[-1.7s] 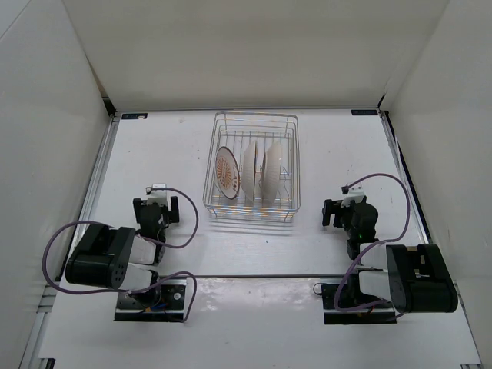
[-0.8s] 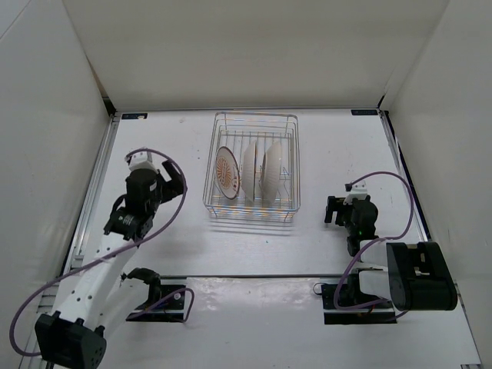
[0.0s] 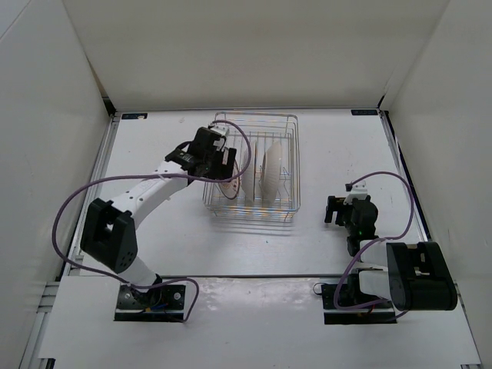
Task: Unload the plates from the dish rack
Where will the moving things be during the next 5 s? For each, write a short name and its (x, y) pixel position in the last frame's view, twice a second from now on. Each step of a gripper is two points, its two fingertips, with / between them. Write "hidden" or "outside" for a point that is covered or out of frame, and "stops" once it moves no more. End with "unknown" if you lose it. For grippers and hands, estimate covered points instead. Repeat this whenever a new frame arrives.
wire dish rack: (252, 167) (255, 167) (260, 167) stops
orange sunburst plate: (228, 172) (231, 173) (235, 173) (239, 173) (240, 172) (237, 168) (227, 157) (224, 184) (232, 239) (241, 254) (244, 254)
brown-rimmed floral plate: (271, 171) (275, 171) (280, 172) stops
brown-rimmed floral plate: (249, 171) (252, 171) (257, 171) stops
robot's left gripper: (205, 170)/(228, 175) (210, 174)/(225, 178) (218, 168)/(237, 176) (220, 165)/(232, 170) (229, 166)/(234, 167) (230, 163)/(232, 164) (217, 148)/(219, 148) (207, 173)/(209, 174) (219, 237)/(221, 237) (222, 245)/(235, 244) (213, 237)/(235, 237)

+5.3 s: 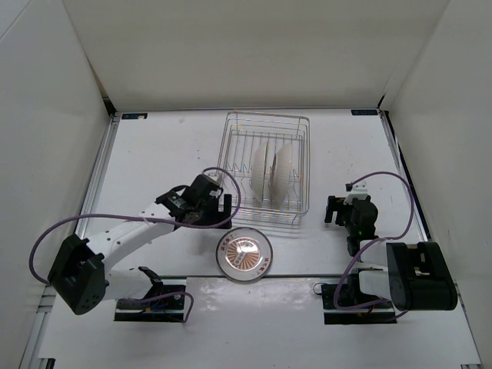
wire dish rack: (263, 168) (263, 168) (263, 168) (263, 168) (261, 162) (263, 160) (262, 159) stops
brown-rimmed floral plate: (281, 174) (281, 174) (281, 174) (281, 174) (280, 165) (281, 163) (281, 161) (280, 159) (279, 157) (289, 141) (337, 125)
brown-rimmed floral plate: (259, 172) (259, 172) (259, 172) (259, 172) (259, 165) (261, 164) (259, 163) (258, 161) (258, 161) (262, 158) (263, 158)
robot's left gripper: (206, 223)/(230, 225) (176, 213)/(203, 218) (149, 229)/(177, 235) stops
robot's right gripper: (329, 206)/(351, 206) (338, 152)/(354, 151) (313, 182)/(323, 183) (307, 192)/(310, 192) (306, 181)/(307, 181) (302, 149)/(310, 148) (287, 151)/(295, 150) (280, 155)/(282, 155) (280, 154)/(280, 154) (283, 138)/(283, 138) (319, 125)/(319, 125)

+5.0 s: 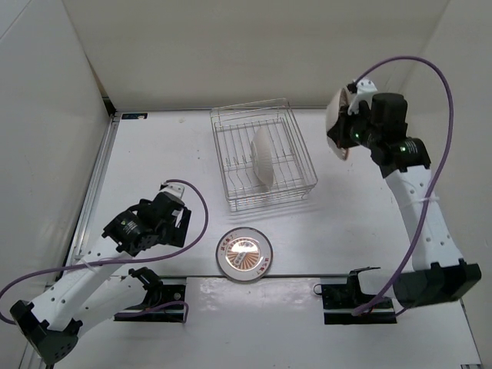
wire dish rack: (261, 155) (261, 155) (261, 155) (261, 155) (261, 155) (261, 155) (261, 155) (262, 154) (264, 152) (279, 152) (274, 166)
brown-rimmed floral plate: (339, 124) (368, 217) (367, 214) (361, 213) stops
brown-rimmed floral plate: (263, 158) (263, 158) (263, 158) (263, 158) (263, 158) (263, 158) (263, 157) (264, 154) (265, 151) (279, 147) (276, 162)
robot's right gripper: (330, 132)/(330, 132) (351, 213)/(351, 213) (348, 206)/(349, 206) (331, 204)/(336, 203) (324, 177)/(330, 176) (289, 153)/(296, 151) (264, 154)/(272, 150) (262, 159)/(262, 159) (264, 156)/(264, 156) (274, 145)/(275, 145) (273, 162)/(273, 162)

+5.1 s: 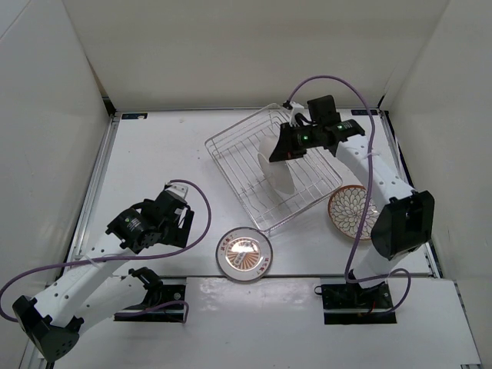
wire dish rack: (273, 168) (266, 164) (273, 156) (273, 156) (273, 156) (273, 156) (273, 156) (273, 156) (273, 156) (273, 156) (266, 160)
brown-rimmed floral plate: (276, 165) (267, 144) (277, 122) (294, 112) (356, 212) (359, 211) stops
robot's left gripper: (154, 229)/(181, 237) (154, 230)/(181, 237) (152, 229)/(180, 237) (152, 230)/(179, 237) (152, 230)/(180, 237) (152, 230)/(180, 237) (152, 230)/(180, 236) (197, 196)/(222, 194) (224, 186)/(248, 181) (233, 177)/(253, 171) (228, 181)/(234, 179)
robot's right gripper: (269, 159)/(269, 159) (251, 139)/(251, 139) (269, 120)/(269, 120) (310, 140)/(310, 140) (343, 203)/(343, 203) (336, 214)/(350, 206) (333, 199)/(355, 189) (331, 208)/(354, 196) (344, 213)/(370, 202) (350, 220)/(377, 209) (350, 221)/(376, 210)

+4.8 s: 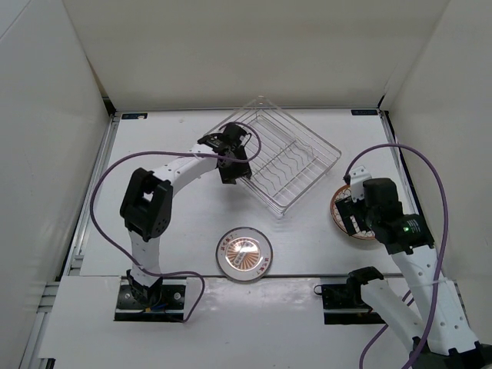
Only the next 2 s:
wire dish rack: (271, 158) (261, 163) (249, 165) stops
robot's left gripper: (234, 183)/(248, 178) (218, 179)/(221, 178) (196, 172)/(216, 165) (188, 163)/(212, 155) (166, 202)/(191, 203)
robot's right gripper: (350, 221)/(377, 210) (348, 222)/(375, 211) (344, 222)/(371, 213) (345, 218)/(372, 211) (345, 205)/(373, 199)

